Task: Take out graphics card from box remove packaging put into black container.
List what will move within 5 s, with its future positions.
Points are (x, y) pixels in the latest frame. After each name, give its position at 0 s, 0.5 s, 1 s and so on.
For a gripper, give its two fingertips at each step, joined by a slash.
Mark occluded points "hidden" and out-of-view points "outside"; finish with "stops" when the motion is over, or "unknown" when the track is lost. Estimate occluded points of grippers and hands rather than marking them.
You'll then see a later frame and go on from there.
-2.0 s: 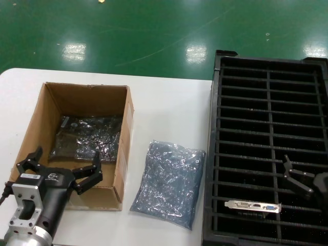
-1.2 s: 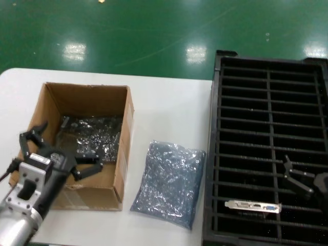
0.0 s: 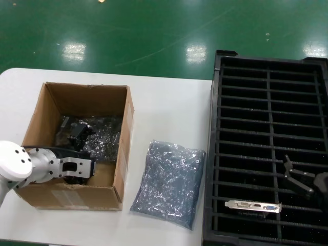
black graphics card: (86, 138) (87, 137) (88, 134) (89, 131) (88, 121) (86, 99) (92, 98) (103, 127) (105, 130) stops
translucent antistatic bag: (89, 139) (90, 138) (91, 135) (92, 132) (93, 122) (95, 98) (104, 94) (117, 123) (119, 128) stops
robot's left gripper: (93, 133)/(90, 174) (94, 137)/(93, 168) (93, 140)/(93, 158) (91, 139)/(91, 145) (89, 121)/(90, 124) (78, 82)/(79, 85) (76, 77)/(77, 80) (97, 117)/(98, 120) stops
robot's right gripper: (288, 157)/outside (288, 157)/outside (288, 157)/outside (288, 157)/outside (288, 157)/outside (288, 157)/outside (288, 157)/outside (288, 157)/outside (289, 146)/outside (230, 118)/(282, 99) (170, 144)/(206, 112)

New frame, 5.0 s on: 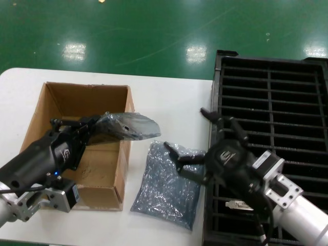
black graphics card: (105, 130) (105, 130) (105, 130) (105, 130) (105, 130) (105, 130) (105, 129) (104, 128) (105, 128) (109, 131) (110, 134)
translucent antistatic bag: (119, 128) (119, 128) (118, 129) (117, 128) (116, 128) (115, 130) (114, 131) (112, 129) (113, 128) (125, 125) (124, 130)
robot's right gripper: (170, 144)/(206, 112) (159, 138)/(177, 117) (146, 132)/(150, 125) (137, 131)/(138, 128) (128, 133)/(129, 130) (127, 133)/(128, 130) (125, 139)/(127, 129) (119, 132)/(123, 121) (120, 128)/(122, 121) (135, 121)/(137, 115) (146, 124)/(148, 117)

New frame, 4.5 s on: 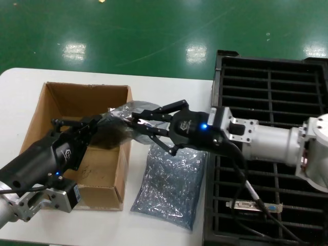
black graphics card: (109, 131) (110, 134) (112, 137) (114, 139) (115, 136) (116, 133) (115, 132) (116, 131) (120, 130) (120, 133) (132, 128)
translucent antistatic bag: (125, 125) (124, 130) (124, 136) (124, 139) (122, 135) (120, 131) (121, 131) (122, 130) (123, 129) (117, 130) (122, 127)
robot's right gripper: (135, 121)/(137, 115) (146, 124)/(148, 117) (138, 137)/(140, 131) (132, 149)/(136, 137) (129, 145)/(138, 122) (130, 139)/(139, 121) (129, 133)/(132, 127) (137, 131)/(140, 125) (147, 131)/(149, 125) (131, 137)/(134, 131) (133, 133)/(135, 126)

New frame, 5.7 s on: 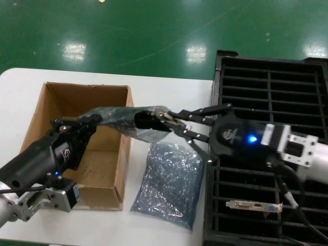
black graphics card: (149, 122) (204, 138) (238, 143) (242, 145) (254, 163) (257, 164) (260, 166) (262, 167) (260, 168) (257, 167) (257, 165)
robot's right gripper: (171, 122)/(173, 116) (228, 138)/(230, 131) (266, 144)/(269, 137) (262, 146)/(265, 139) (272, 160)/(274, 153) (275, 167)/(275, 160) (276, 162)/(277, 155) (280, 158)/(281, 151) (276, 162)/(276, 155) (271, 160)/(271, 153) (271, 158)/(271, 151)

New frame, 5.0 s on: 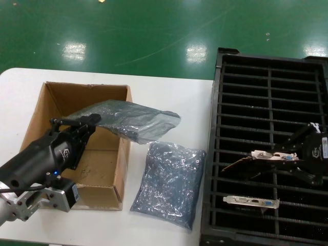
black graphics card: (257, 165) (254, 165) (253, 164) (257, 163) (263, 163) (262, 162) (260, 165) (260, 169) (260, 171) (257, 173) (252, 172)
graphics card with silver bracket: (251, 206) (249, 204) (249, 203) (256, 203) (266, 203) (269, 201) (272, 204) (274, 206) stops
robot's right gripper: (271, 158)/(271, 151) (266, 162)/(265, 155) (264, 160)/(264, 153) (270, 156)/(269, 150) (273, 159)/(272, 153) (270, 152)/(269, 145) (265, 159)/(264, 153) (262, 166)/(260, 160) (266, 170)/(264, 164) (271, 175)/(269, 165) (285, 175)/(284, 150)

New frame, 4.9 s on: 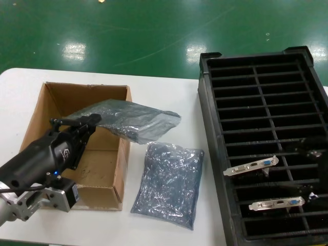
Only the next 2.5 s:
translucent antistatic bag: (128, 121) (142, 117) (156, 112) (165, 112) (157, 128) (149, 144)
robot's left gripper: (97, 118)/(98, 120) (97, 118)/(98, 120) (97, 118)/(98, 120) (133, 109)/(134, 113) (145, 149)/(147, 151) (137, 142)/(142, 145)
robot's right gripper: (283, 179)/(281, 155) (295, 150)/(309, 108) (295, 165)/(323, 110) (296, 168)/(325, 109) stops

